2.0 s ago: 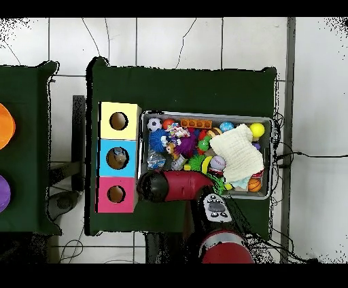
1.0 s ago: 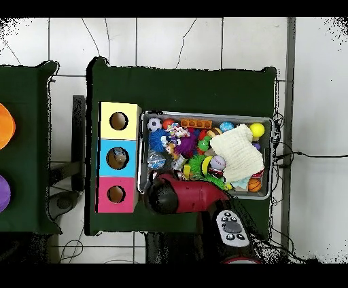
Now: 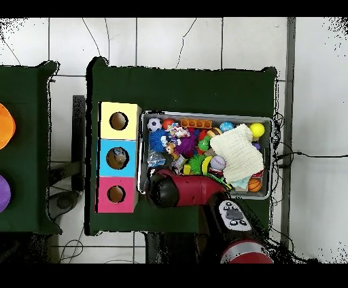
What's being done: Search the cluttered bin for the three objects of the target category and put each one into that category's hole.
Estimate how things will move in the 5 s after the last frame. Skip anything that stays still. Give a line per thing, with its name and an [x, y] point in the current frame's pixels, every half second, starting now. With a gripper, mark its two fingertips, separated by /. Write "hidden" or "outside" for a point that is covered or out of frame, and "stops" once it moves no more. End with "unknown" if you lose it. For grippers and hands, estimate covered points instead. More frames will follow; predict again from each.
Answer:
robot gripper: [154, 166]/[174, 166] [154, 166]/[173, 166] [154, 162]/[173, 162] [155, 154]/[174, 154] [157, 144]/[176, 144] [158, 139]/[178, 139] [158, 141]/[178, 141] [158, 144]/[178, 144] [158, 147]/[178, 147] [159, 152]/[178, 152] [159, 158]/[178, 158]

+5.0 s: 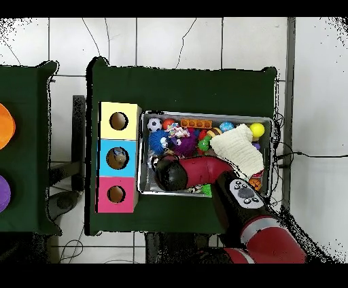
orange bowl: [1, 126] [1, 126] [1, 126] [1, 126] [1, 127] [1, 131] [1, 132] [1, 133] [2, 133] stops
robot gripper: [159, 158]/[178, 158] [158, 163]/[177, 163] [157, 165]/[177, 165] [156, 165]/[176, 165] [156, 164]/[175, 164] [156, 164]/[176, 164] [156, 164]/[176, 164] [156, 165]/[176, 165] [157, 170]/[177, 170] [158, 173]/[178, 173] [158, 174]/[178, 174]

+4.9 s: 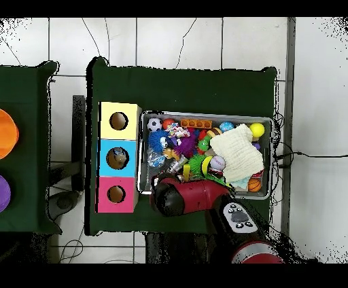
orange bowl: [4, 134] [5, 132] [7, 131] [7, 127] [2, 122] hidden hidden hidden hidden hidden hidden
robot gripper: [158, 174]/[178, 174] [158, 174]/[178, 174] [156, 173]/[176, 173] [152, 172]/[172, 172] [149, 172]/[169, 172] [149, 174]/[168, 174] stops

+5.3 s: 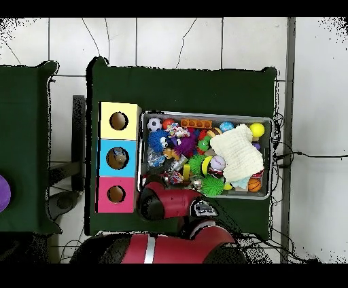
blue toy in clear plastic bag: [156, 159] [156, 159] [156, 159] [156, 158] [155, 155] [153, 151] [153, 147] [152, 146] stops
robot gripper: [147, 176]/[167, 176] [147, 176]/[167, 176] [147, 174]/[167, 174] [147, 170]/[167, 170] [147, 161]/[166, 161] [147, 154]/[165, 154] [147, 149]/[163, 149] [148, 148]/[159, 148] [150, 147]/[157, 147] stops

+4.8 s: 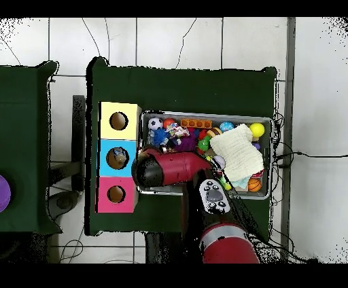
blue toy in clear plastic bag: [152, 142] [150, 147] [142, 158] [140, 164] [140, 166] [141, 166] [144, 169] [149, 172] [154, 170] [163, 166] [176, 161]
blue spiky ball with eyes: [159, 137] [158, 142] [153, 153] [152, 160] [151, 166] [150, 166] [151, 169] [154, 174] [158, 172] [165, 169] [179, 162]
robot gripper: [150, 146]/[156, 146] [146, 151]/[152, 151] [139, 160]/[145, 160] [137, 167]/[143, 167] [136, 169]/[142, 169] [137, 169]/[143, 169] [140, 171]/[146, 171] [145, 175]/[151, 175] [152, 173]/[158, 173] [161, 170]/[167, 170] [173, 164]/[179, 164]

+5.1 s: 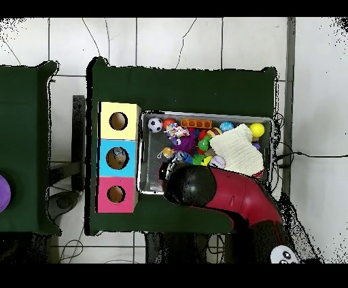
blue toy in clear plastic bag: [179, 159] [174, 157] [165, 149] [157, 142] [154, 138] [152, 136] [152, 137] [152, 137] [151, 137] [147, 136] [145, 137]
blue spiky ball with eyes: [183, 161] [178, 160] [168, 152] [163, 144] [161, 141] stops
robot gripper: [176, 162]/[182, 162] [171, 160]/[177, 160] [162, 153]/[167, 153] [154, 145]/[160, 145] [151, 142]/[157, 142] [148, 140]/[154, 140] [148, 141]/[154, 141] [149, 141]/[155, 141] [147, 140]/[153, 140] [142, 139]/[148, 139] [138, 140]/[144, 140]

